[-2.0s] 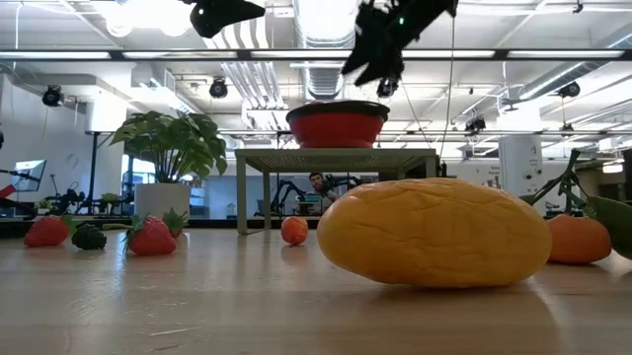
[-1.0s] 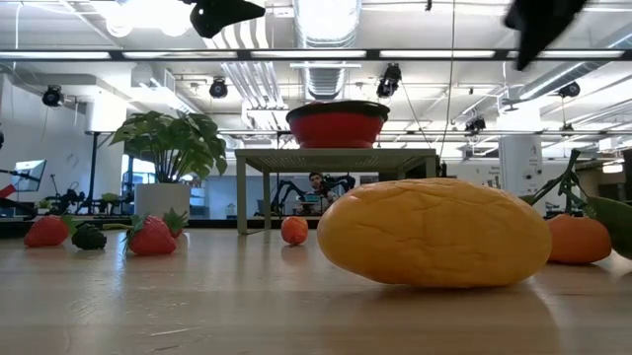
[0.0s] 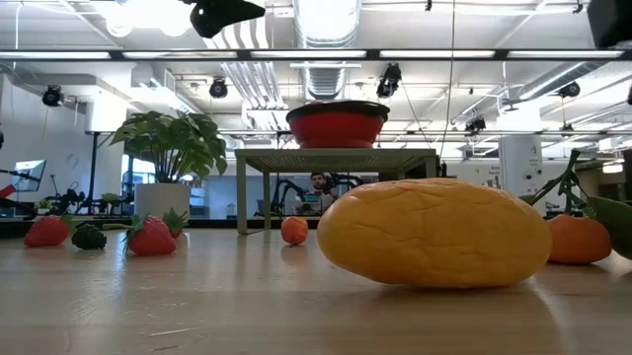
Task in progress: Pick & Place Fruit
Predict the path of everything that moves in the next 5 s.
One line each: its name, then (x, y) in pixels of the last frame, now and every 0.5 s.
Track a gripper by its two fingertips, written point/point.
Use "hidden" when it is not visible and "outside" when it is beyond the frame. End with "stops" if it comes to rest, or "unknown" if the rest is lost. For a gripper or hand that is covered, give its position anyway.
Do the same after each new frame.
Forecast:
brown kiwi: hidden hidden hidden hidden hidden hidden (432, 39) (404, 50) (357, 68) (342, 86) (341, 100)
robot's right gripper: outside outside outside outside outside (619, 94)/(592, 111) (452, 64)/(453, 72) (396, 50)/(402, 57) (349, 80)/(357, 83) (335, 101)/(346, 102) (335, 106)/(348, 108)

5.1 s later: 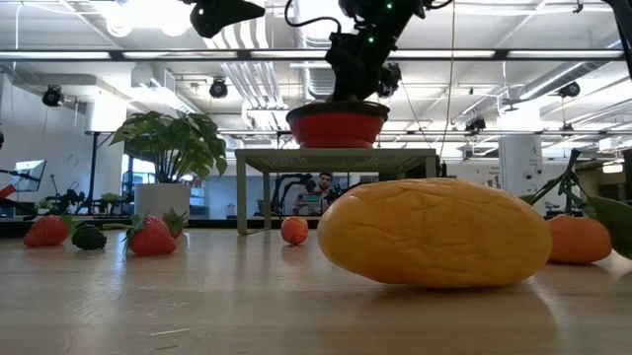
robot's right gripper: (334, 106)/(349, 108) (340, 97)/(354, 98) (365, 76)/(369, 80) (366, 81)/(365, 86) (321, 119)/(322, 123) (341, 162)/(343, 163) (412, 226)/(413, 219) (413, 232)/(415, 225) (419, 242)/(420, 238) (420, 240)/(420, 237) (386, 165)/(384, 168)

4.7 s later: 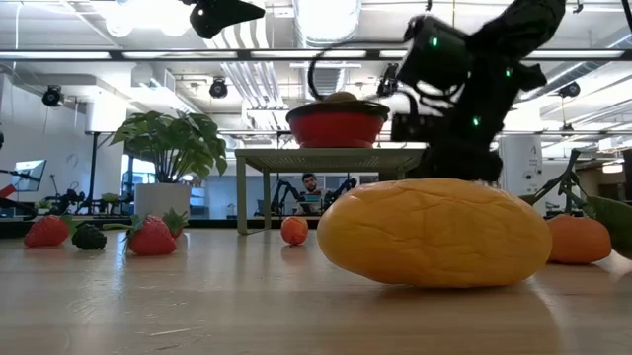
small red-orange fruit: hidden (369, 112) (335, 56) (334, 101) hidden hidden hidden hidden hidden hidden hidden
robot's right gripper: (417, 229)/(416, 227) (364, 101)/(363, 106) (323, 57)/(326, 62) (324, 94)/(328, 97) (325, 94)/(333, 98) (334, 75)/(342, 80) (396, 71)/(397, 78) (504, 40)/(497, 51) outside outside outside

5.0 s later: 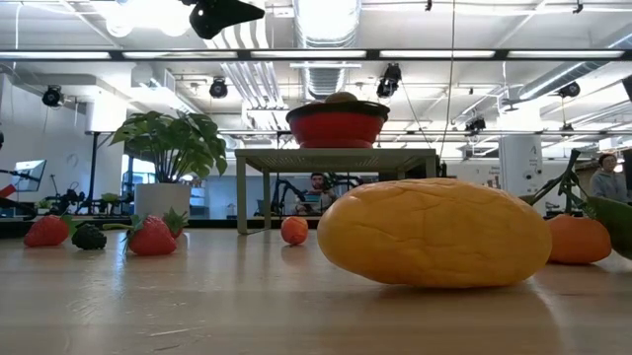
small orange peach: hidden hidden hidden hidden (502, 96) (394, 74) (340, 89) (335, 103) stops
robot's right gripper: outside outside outside outside (502, 105)/(494, 117) (358, 58)/(361, 64) (327, 97)/(333, 101) (326, 102)/(334, 105) (330, 95)/(339, 99) (330, 81)/(339, 86) (344, 44)/(351, 50)

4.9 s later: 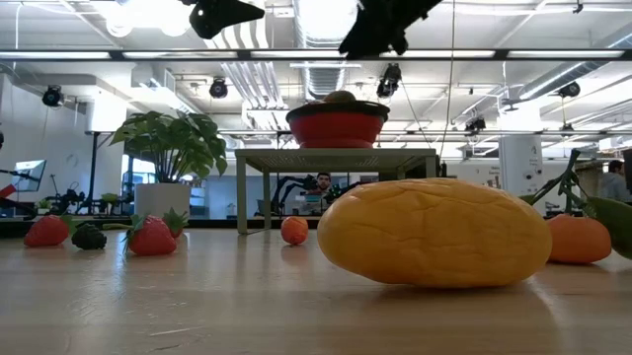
robot's left gripper: (261, 14)/outside (261, 14)/outside (261, 14)/outside (261, 13)/outside (262, 14)/outside (244, 54)/(242, 24) (183, 125)/(184, 108) (168, 192)/(158, 194) (179, 198)/(173, 204) (172, 222)/(167, 230) (172, 229)/(168, 234)
robot's right gripper: (340, 53)/(347, 59) (385, 42)/(388, 47) (446, 67)/(447, 68) (490, 67)/(490, 67) (518, 54)/(518, 54) stops

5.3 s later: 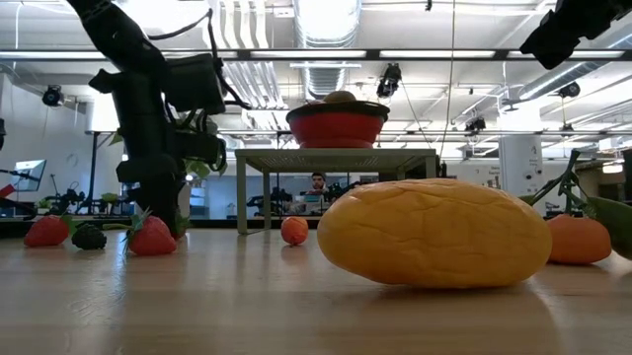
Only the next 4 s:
red strawberry: (173, 226) (216, 151) (267, 74) (306, 51) (320, 70) (335, 88) (333, 93) (332, 100) (332, 103)
robot's left gripper: (172, 230)/(170, 233) (183, 195)/(182, 196) (274, 70)/(277, 64) (318, 56)/(323, 53) (334, 83)/(338, 83) (333, 84)/(336, 85) (330, 90)/(333, 93) (323, 79)/(328, 83) (296, 51)/(301, 51)

